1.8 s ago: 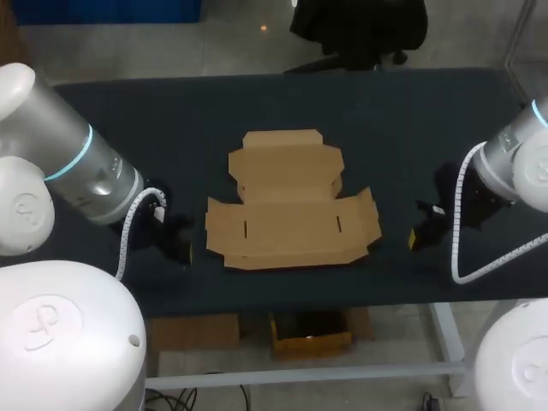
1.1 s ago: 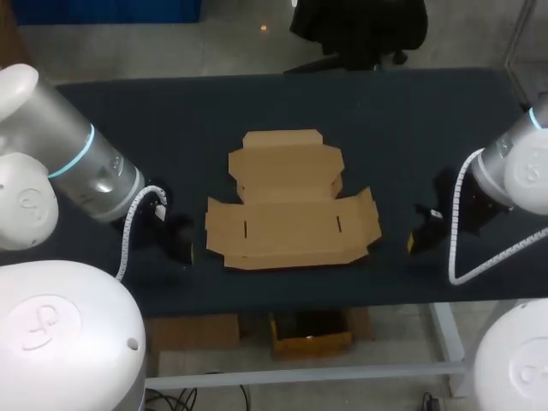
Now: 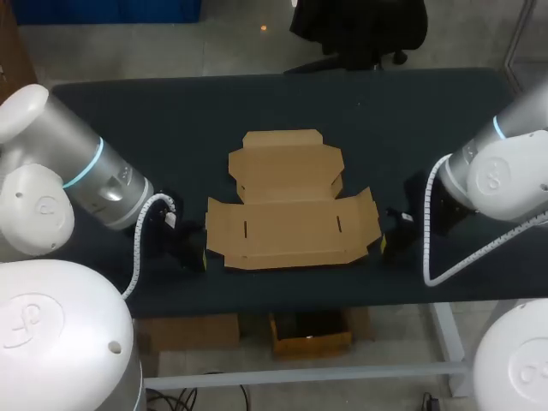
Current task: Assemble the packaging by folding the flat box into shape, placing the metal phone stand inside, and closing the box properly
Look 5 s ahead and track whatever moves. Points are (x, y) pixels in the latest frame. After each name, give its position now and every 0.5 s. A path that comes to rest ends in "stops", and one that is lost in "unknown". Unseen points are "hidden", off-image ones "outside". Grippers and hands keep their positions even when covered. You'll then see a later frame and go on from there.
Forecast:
robot's left gripper: (199, 261) (205, 263) (209, 264) (211, 266) (214, 268) (218, 266) (220, 266) (218, 267) (222, 267) (227, 265) (226, 264)
robot's right gripper: (390, 248) (381, 251) (376, 251) (374, 254) (373, 253) stops

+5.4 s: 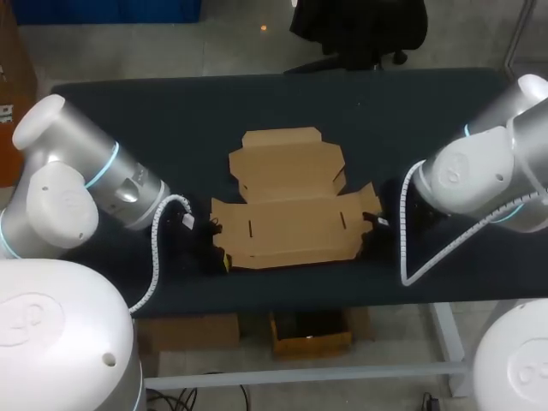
robot's left gripper: (221, 264) (218, 266) (217, 266) (217, 265) (217, 267) (224, 266) (227, 267) (230, 266) (236, 267) (240, 267) (244, 267)
robot's right gripper: (366, 251) (373, 251) (383, 250) (388, 248) (388, 248) (382, 244) (375, 246) (370, 247) (370, 245) (372, 246) (376, 247)

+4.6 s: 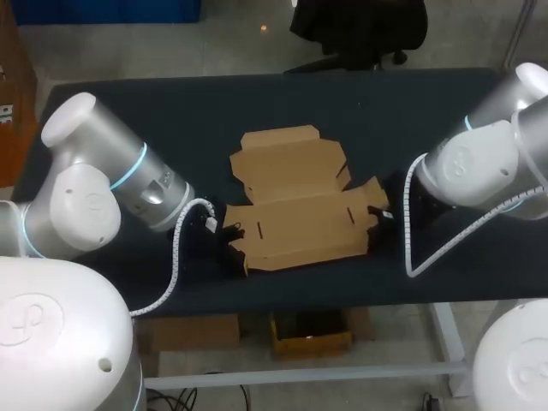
robot's left gripper: (241, 267) (244, 268) (249, 267) (253, 266) (255, 267) (228, 268) (208, 265) (205, 260) (208, 254) (211, 247) (218, 238)
robot's right gripper: (373, 246) (377, 247) (380, 247) (386, 248) (392, 249) (410, 253) (422, 250) (441, 245) (454, 243) (463, 241) (463, 241)

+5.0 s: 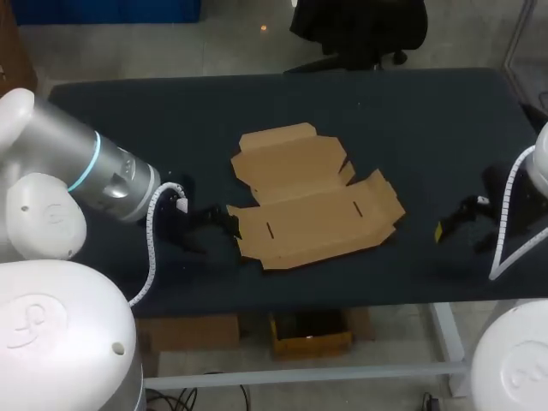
robot's left gripper: (218, 238) (228, 234) (233, 228) (233, 226) (226, 217) (220, 213) (218, 213) (218, 214) (212, 220) (205, 226) (193, 239)

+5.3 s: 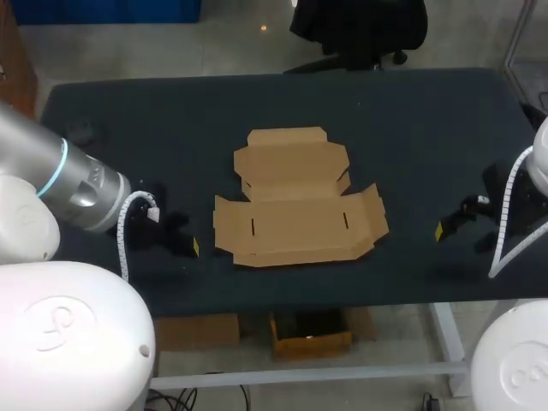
robot's left gripper: (191, 249) (194, 254) (198, 258) (204, 263) (211, 264) (214, 265) (216, 266) (216, 264) (217, 264) (220, 265) (222, 265)
robot's right gripper: (463, 241) (456, 241) (436, 243) (417, 246) (401, 247) (394, 247) (386, 249) (385, 250) (383, 249) (377, 247) (373, 247)

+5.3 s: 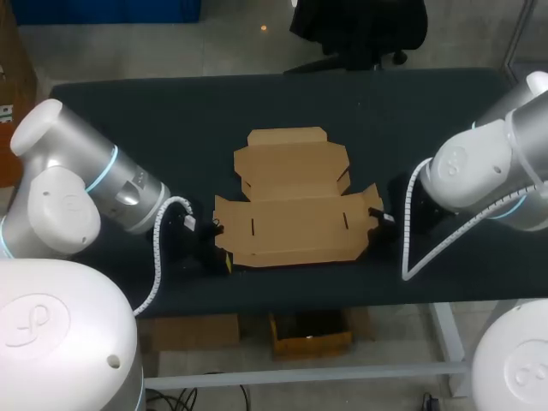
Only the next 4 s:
robot's left gripper: (224, 265) (226, 266) (228, 262) (230, 258) (233, 257) (234, 259) (239, 259) (241, 258) (244, 256)

